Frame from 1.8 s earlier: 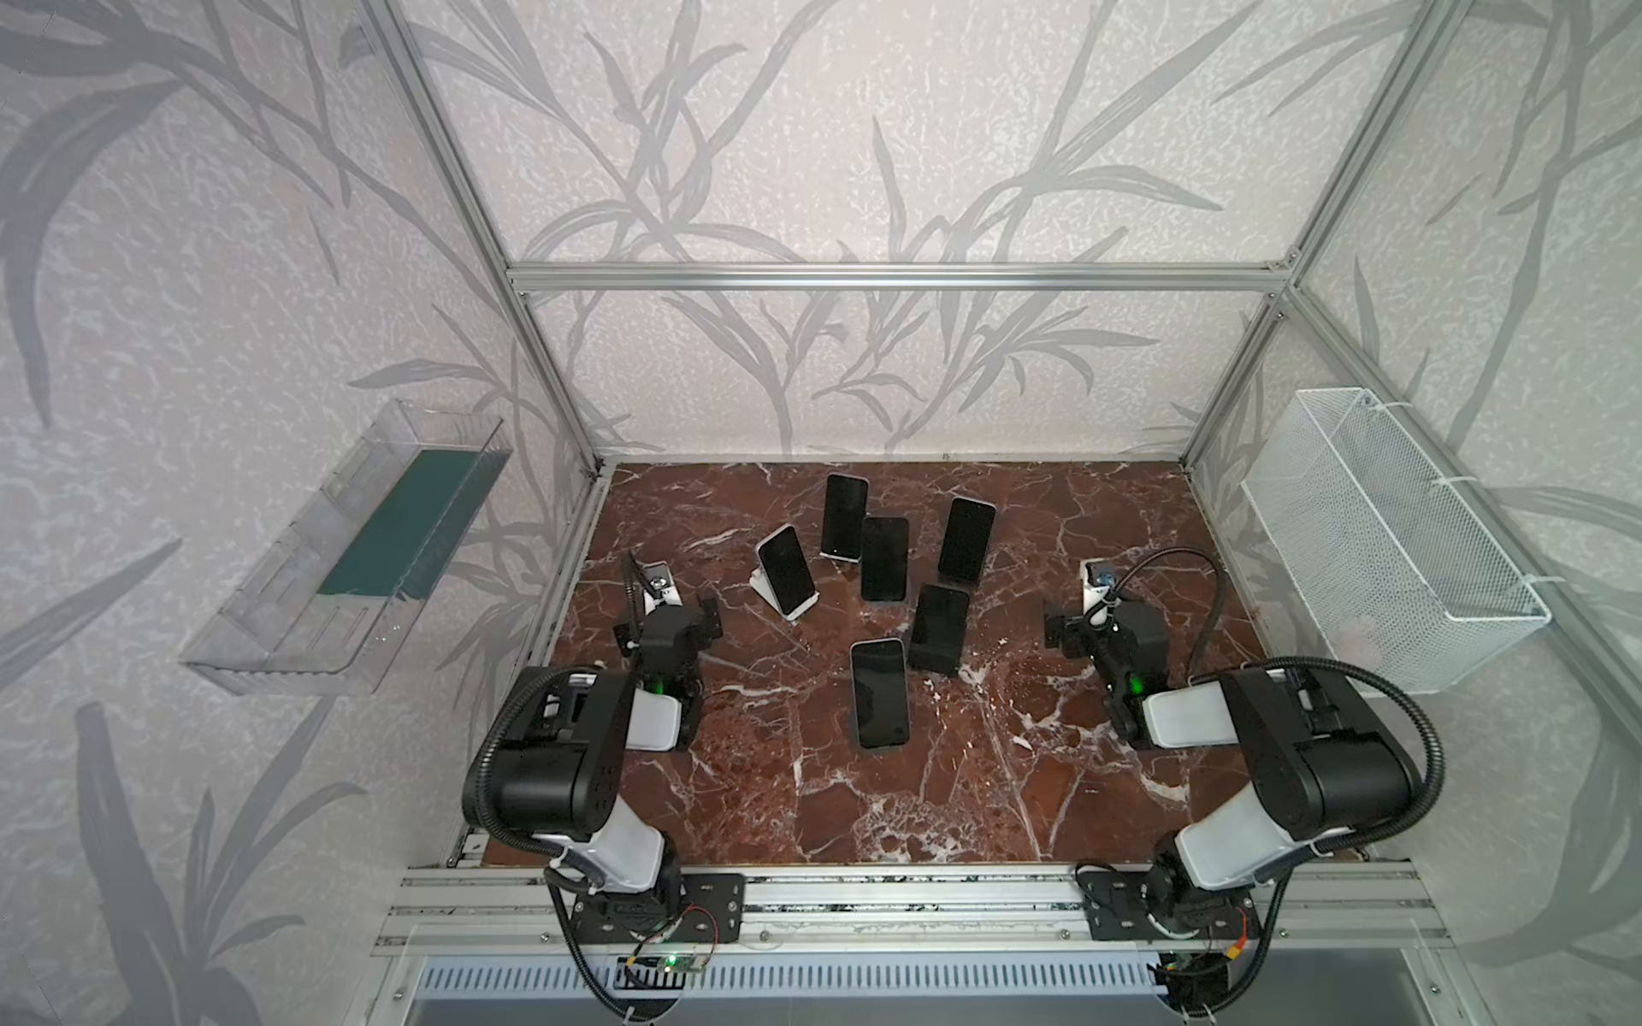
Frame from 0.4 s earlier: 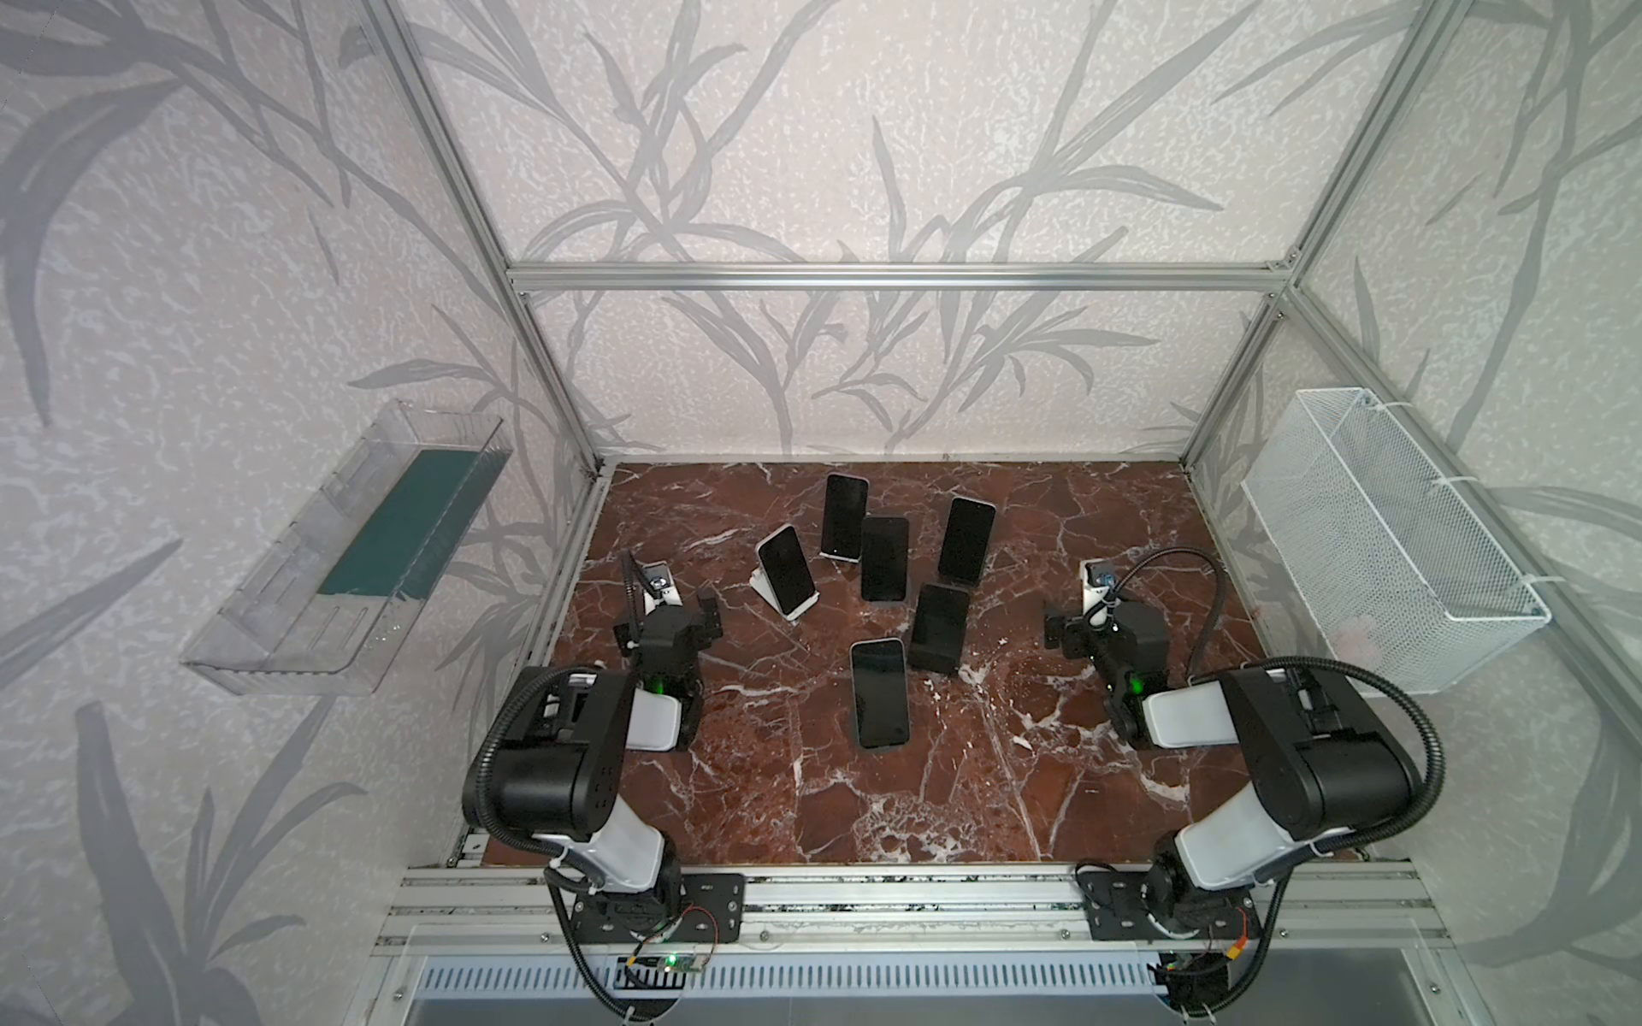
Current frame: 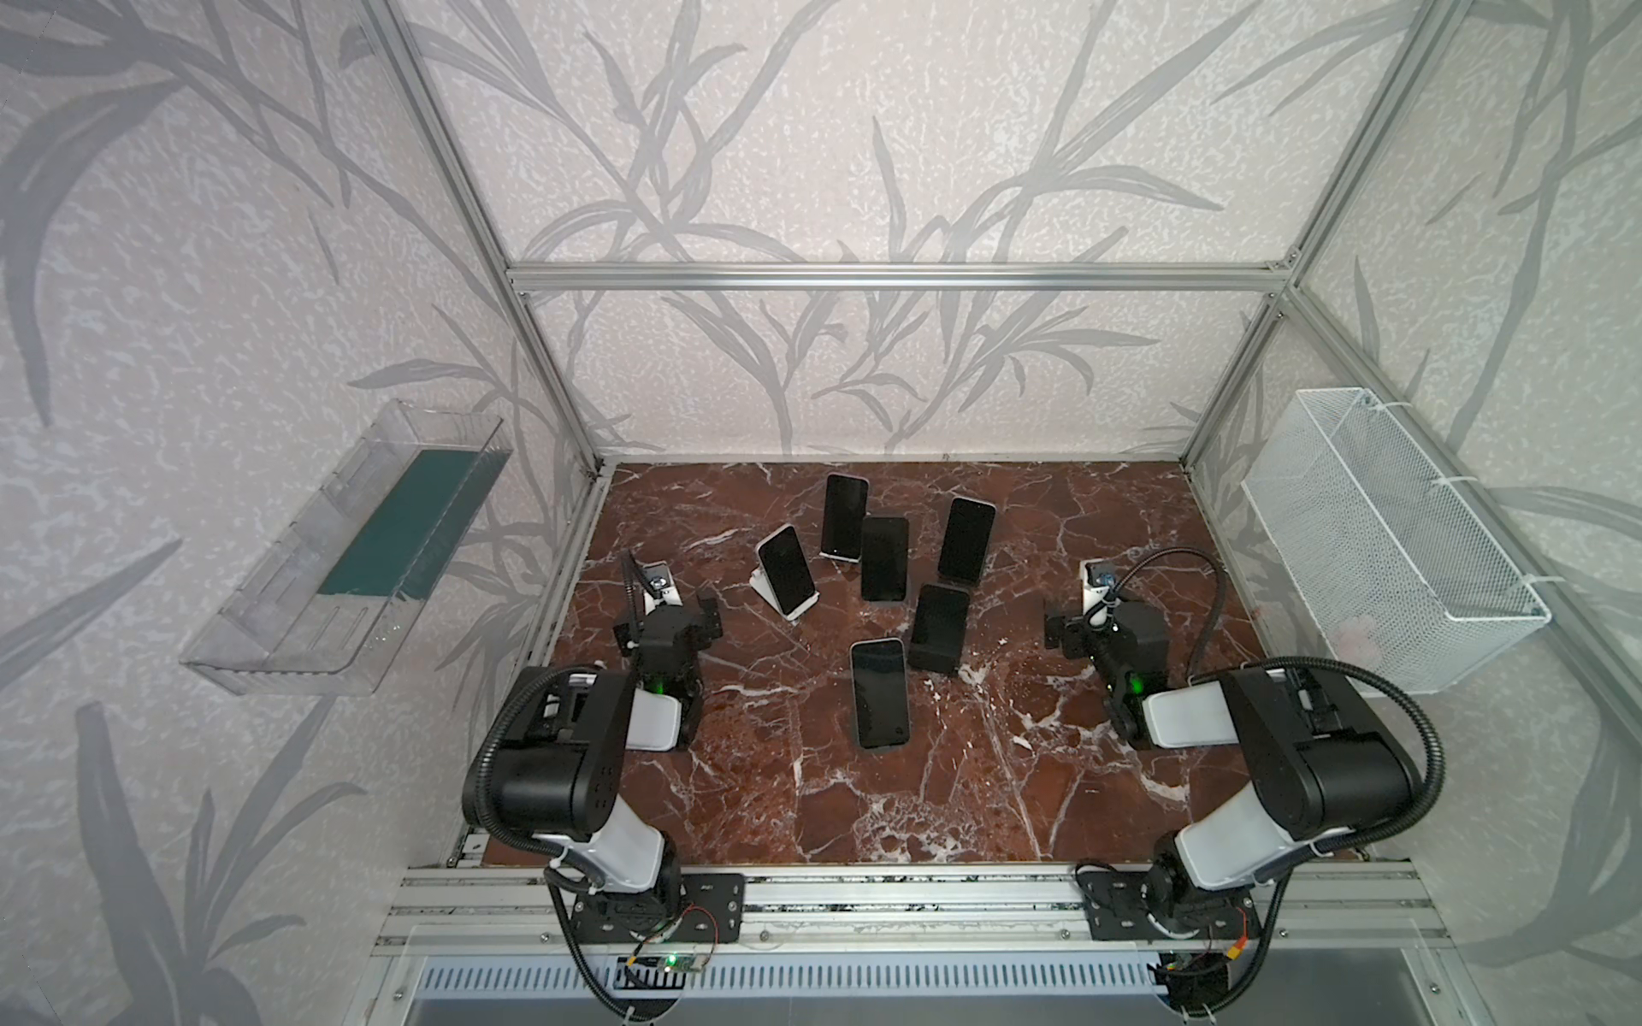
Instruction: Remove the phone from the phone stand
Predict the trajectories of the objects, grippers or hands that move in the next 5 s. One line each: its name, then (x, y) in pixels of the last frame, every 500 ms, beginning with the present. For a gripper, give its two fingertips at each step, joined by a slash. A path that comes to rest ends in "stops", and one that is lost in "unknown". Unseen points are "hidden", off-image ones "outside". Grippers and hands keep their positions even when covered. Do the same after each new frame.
robot's left gripper: (635, 604)/(697, 591) (635, 604)/(697, 591) (636, 605)/(697, 592) (638, 606)/(700, 594) (608, 560)/(679, 544) (608, 564)/(662, 531) (637, 536)/(678, 502) (663, 478)/(701, 441) (692, 517)/(722, 478) (716, 516)/(741, 480) (727, 517)/(750, 482)
robot's right gripper: (1048, 600)/(1107, 591) (1048, 600)/(1107, 591) (1048, 600)/(1107, 591) (1046, 601)/(1104, 591) (1056, 574)/(1118, 565) (1121, 558)/(1169, 593) (1082, 584)/(1114, 612) (1084, 621)/(1122, 639) (1095, 646)/(1144, 666) (1064, 614)/(1117, 627) (975, 573)/(1042, 564)

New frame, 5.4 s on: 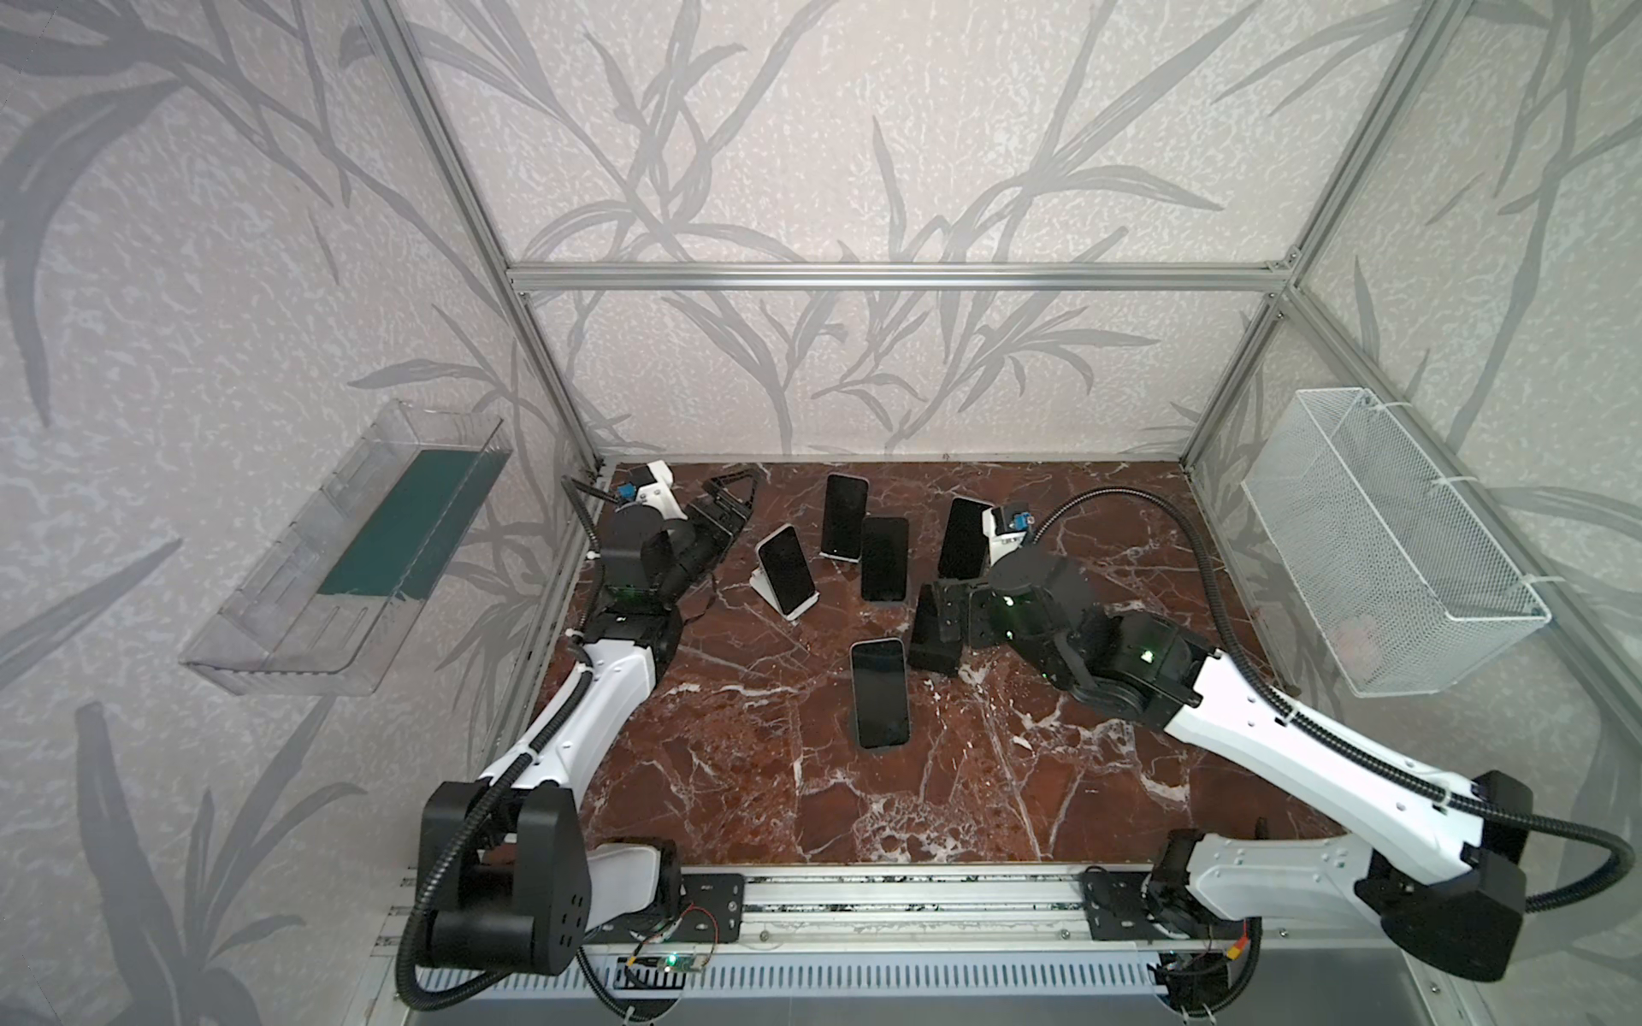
robot's left gripper: (739, 506)/(757, 474) (770, 522)/(788, 488) (804, 536)/(828, 502) (740, 525)/(765, 487) (764, 524)/(785, 487) (779, 526)/(801, 490) (782, 526)/(805, 490) stops
robot's right gripper: (935, 584)/(1004, 574) (906, 632)/(978, 620) (887, 652)/(960, 641) (831, 643)/(903, 629) (841, 637)/(913, 631) (844, 645)/(913, 640) (842, 646)/(910, 642) (842, 646)/(903, 643) (850, 652)/(899, 649) (852, 652)/(900, 647) (857, 637)/(907, 629)

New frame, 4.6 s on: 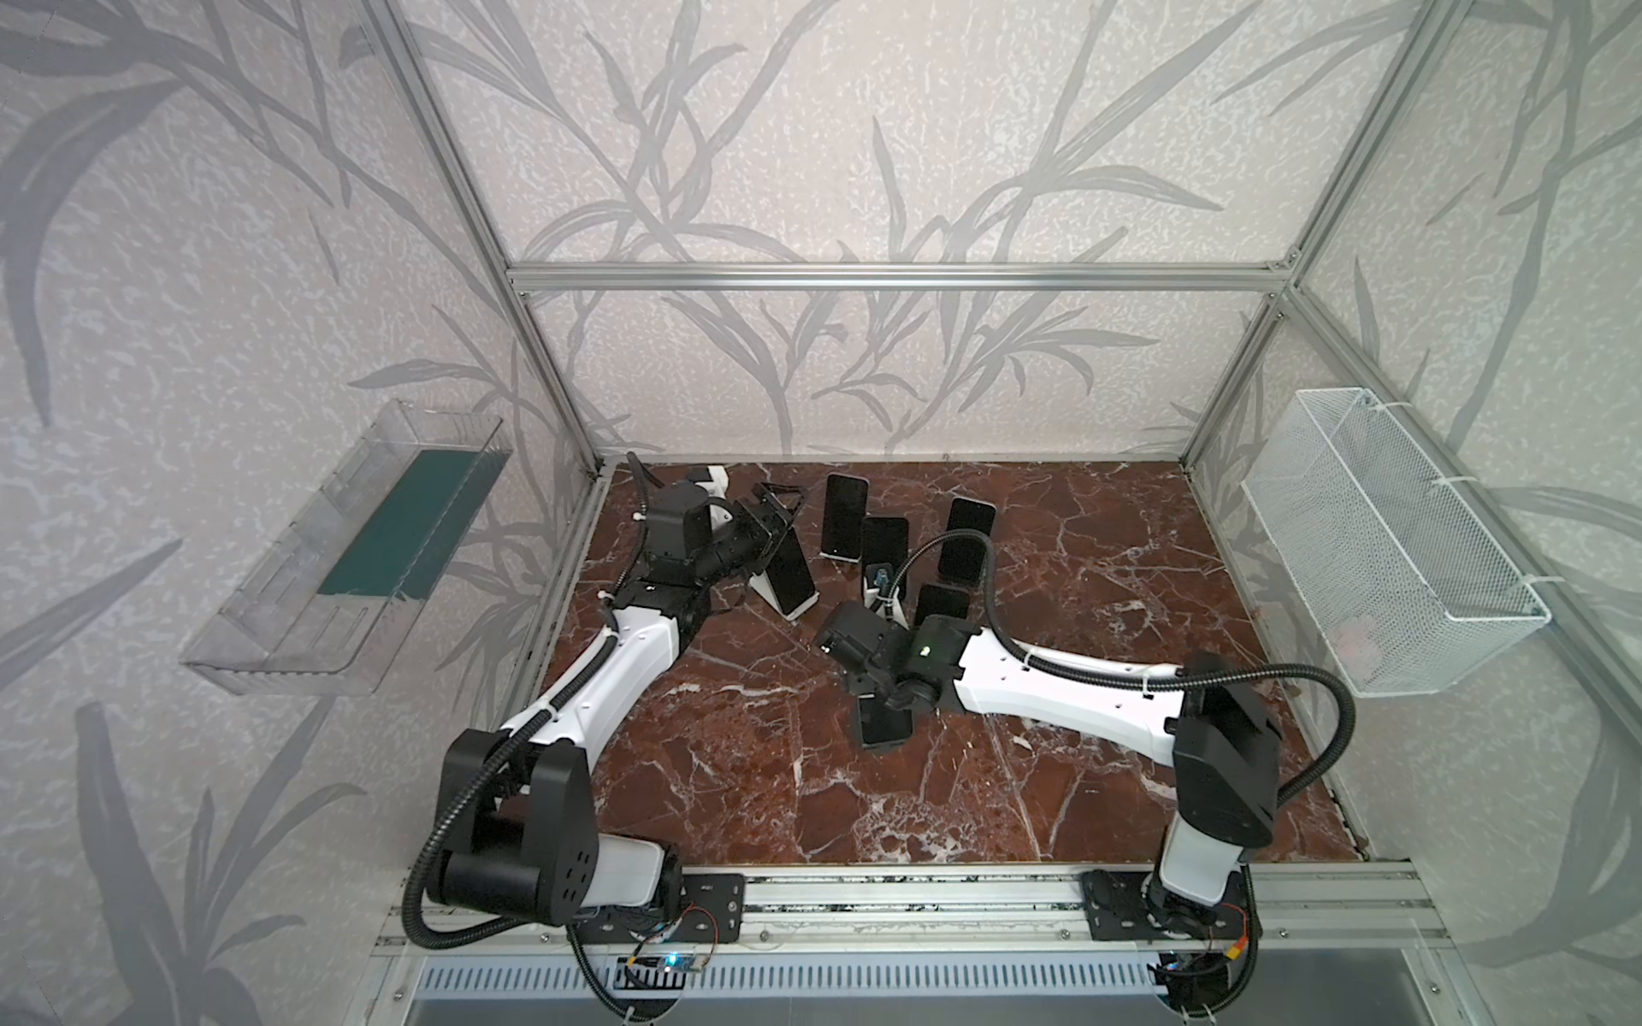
black phone with pale rim: (883, 687) (895, 671) (948, 655) (1069, 637) (1088, 620) (1088, 588) (1077, 568) (1060, 566) stops
robot's left gripper: (787, 526)/(807, 492) (796, 528)/(816, 495) (825, 538)/(846, 506) (827, 541)/(849, 509) (818, 543)/(842, 513) (794, 530)/(814, 499) (791, 528)/(810, 496) (792, 528)/(810, 497) (795, 526)/(813, 496) (875, 555)/(898, 529) (880, 552)/(901, 527)
robot's right gripper: (851, 652)/(900, 646) (861, 632)/(911, 624) (917, 614)/(972, 605) (1048, 590)/(1105, 589) (1060, 578)/(1113, 578) (1051, 549)/(1100, 544) (1051, 521)/(1095, 519) (1038, 529)/(1078, 528) (1027, 526)/(1066, 525) stops

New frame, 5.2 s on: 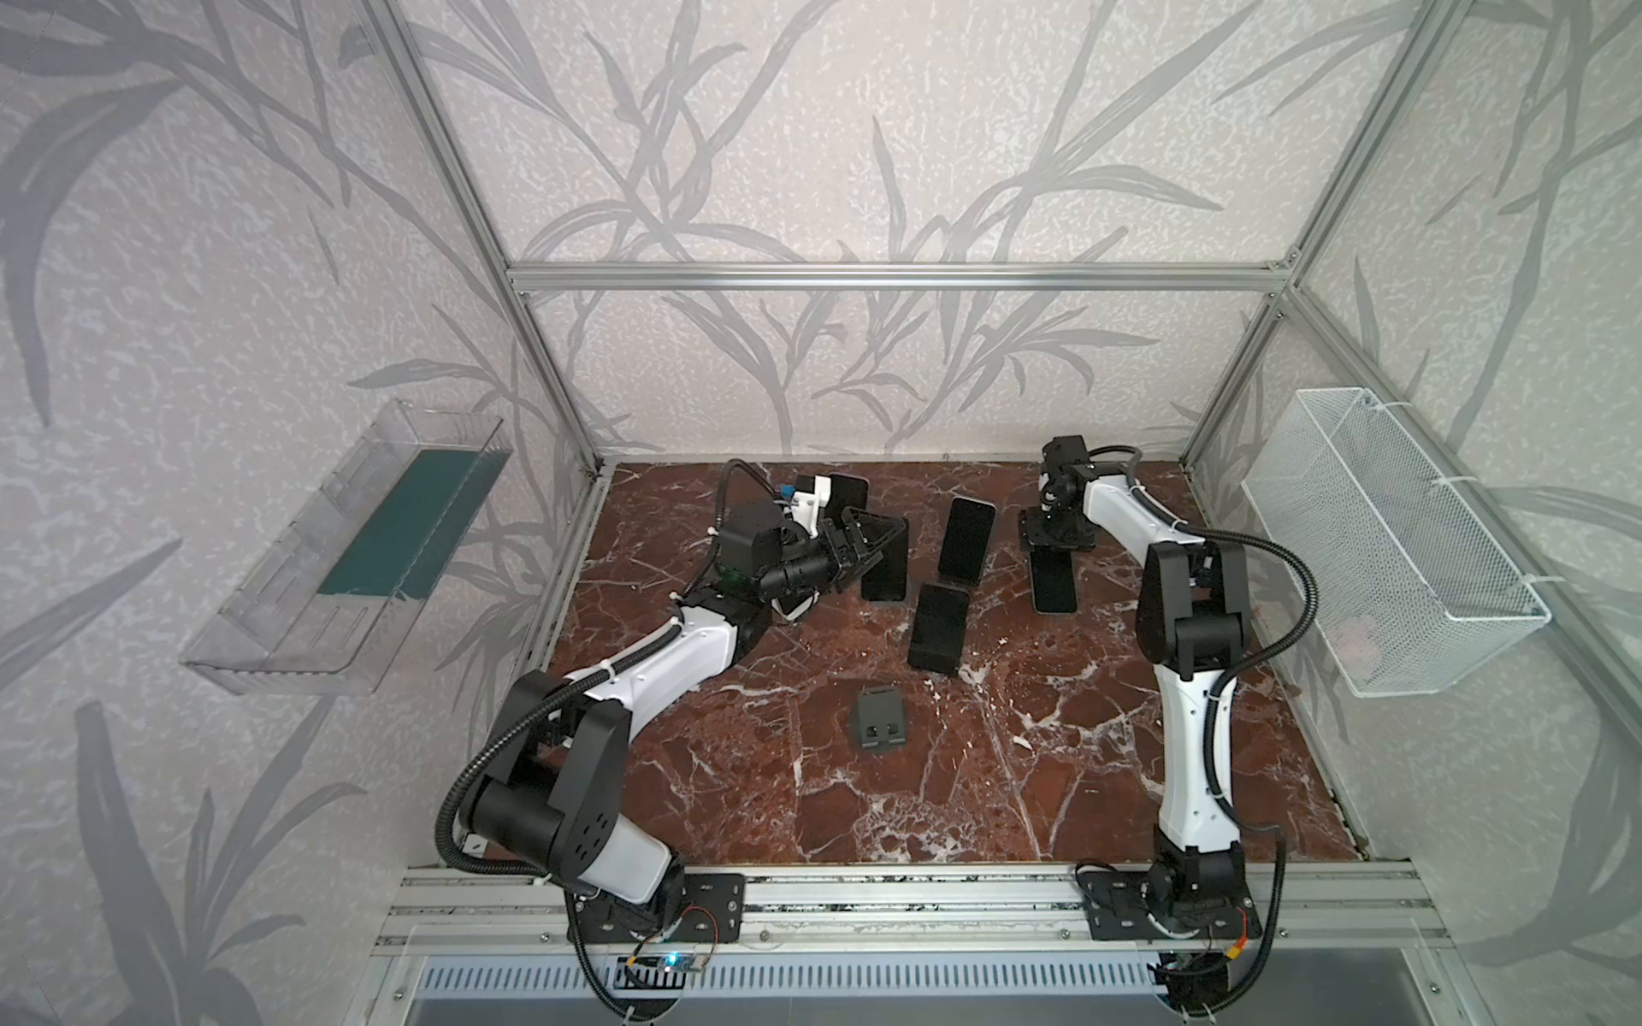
dark grey phone stand: (880, 716) (880, 716) (880, 716) (880, 716) (880, 716) hidden hidden hidden hidden hidden (685, 610)
robot's left gripper: (883, 552)/(903, 527) (887, 553)/(906, 528) (888, 553)/(907, 529) (884, 555)/(905, 532) (799, 593)/(859, 576) (831, 716)/(901, 709) (853, 731)/(919, 722) (851, 723)/(898, 714) (850, 710)/(887, 706) (766, 650)/(805, 638) (660, 594)/(693, 574)
robot's right gripper: (1023, 544)/(1062, 544) (1023, 553)/(1063, 553) (1020, 554)/(1062, 553) (1020, 540)/(1070, 539) (1056, 584)/(1113, 594) (1049, 601)/(1101, 614) (1054, 588)/(1103, 605) stops

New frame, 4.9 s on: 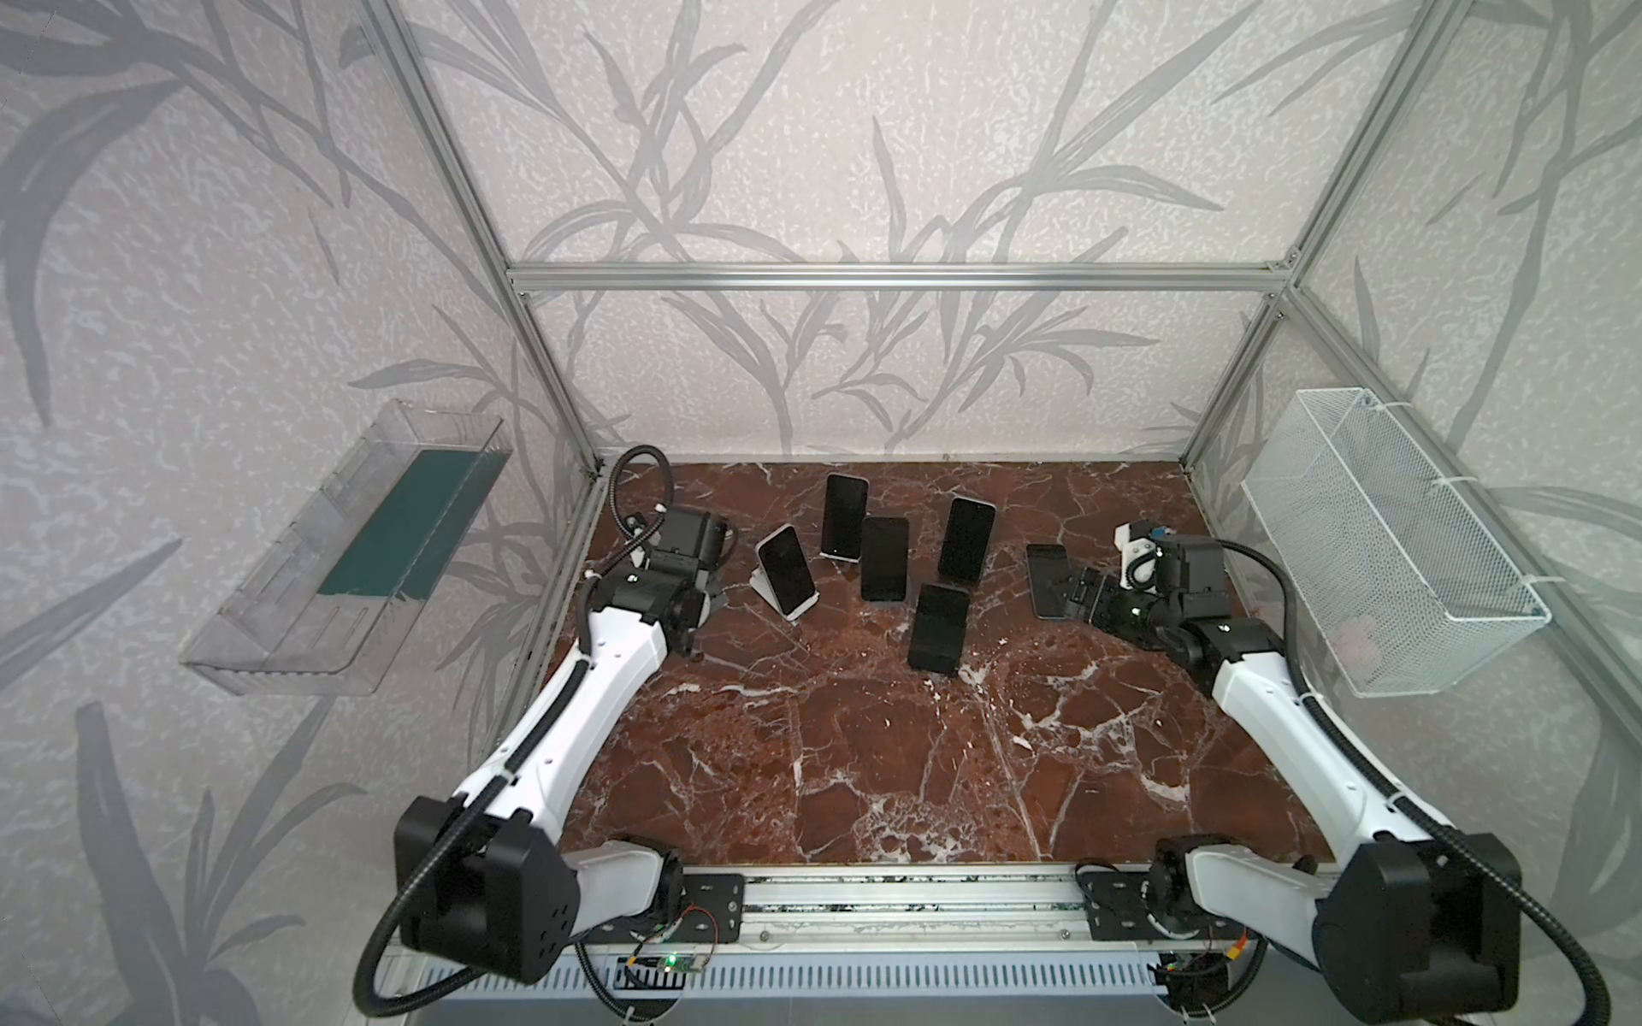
dark grey phone stand: (685, 623) (685, 559) (695, 549) (695, 549) (695, 549) hidden hidden hidden hidden (695, 549) (695, 549)
robot's left gripper: (664, 609)/(700, 589) (671, 561)/(699, 542) (677, 560)/(716, 535) (643, 512)/(698, 479) (653, 529)/(700, 492) (723, 480)/(767, 452) (750, 497)/(791, 472) (761, 507)/(796, 481) (759, 514)/(791, 485) (751, 517)/(779, 486) (746, 515)/(771, 482)
robot's right gripper: (1049, 585)/(1093, 603) (1053, 583)/(1096, 603) (1058, 582)/(1099, 603) (1056, 587)/(1101, 608) (1024, 621)/(1074, 634) (1045, 616)/(1101, 630) (1026, 620)/(1085, 630) (994, 631)/(1054, 638) (994, 648)/(1057, 650) (931, 601)/(1001, 608) (910, 577)/(978, 591)

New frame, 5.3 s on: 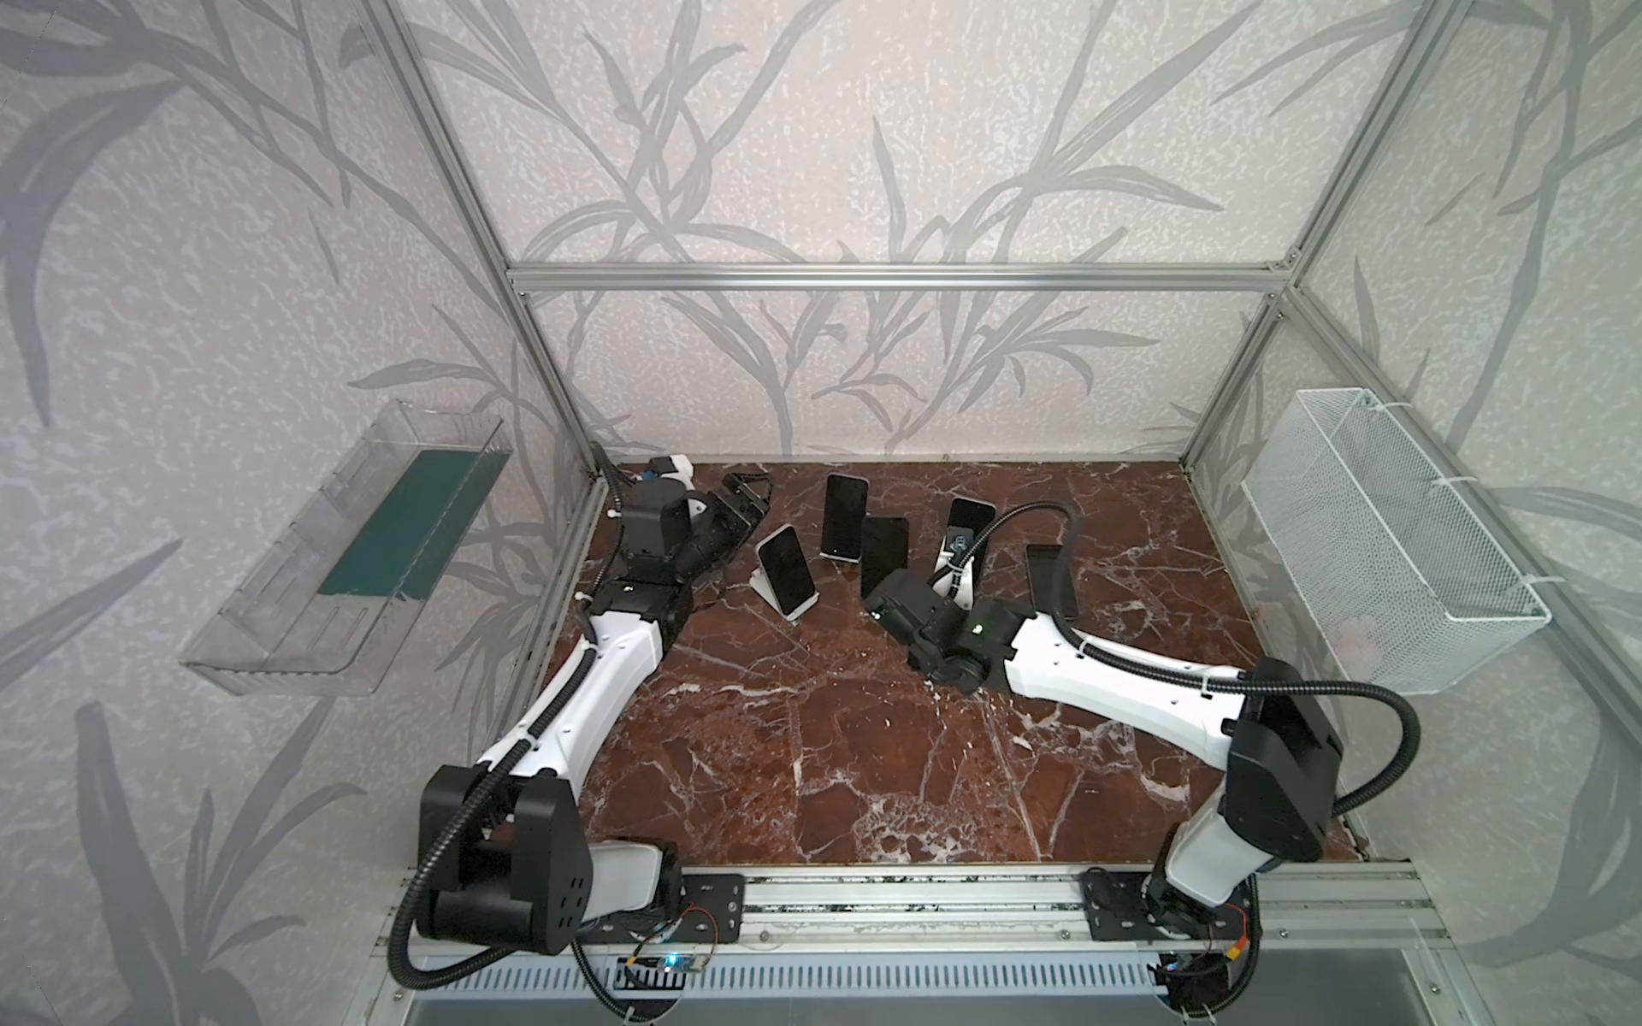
black phone: (939, 628) (939, 628) (939, 628) (939, 628) (939, 628) (939, 628) (943, 629) (965, 631) (996, 656) (1030, 687) (1049, 705)
robot's left gripper: (750, 510)/(772, 478) (757, 507)/(778, 476) (759, 505)/(780, 474) (760, 505)/(779, 474) (757, 502)/(776, 470) (756, 502)/(775, 471) (761, 497)/(779, 466) (786, 502)/(804, 473) (826, 519)/(848, 495) (832, 527)/(856, 504) (832, 531)/(856, 507)
robot's right gripper: (911, 588)/(978, 600) (908, 583)/(973, 596) (911, 579)/(973, 593) (920, 583)/(973, 596) (923, 587)/(972, 599) (925, 591)/(970, 601) (918, 581)/(965, 588) (947, 590)/(998, 590) (1034, 627)/(1087, 623) (1040, 669)/(1088, 668) (1017, 664)/(1063, 662)

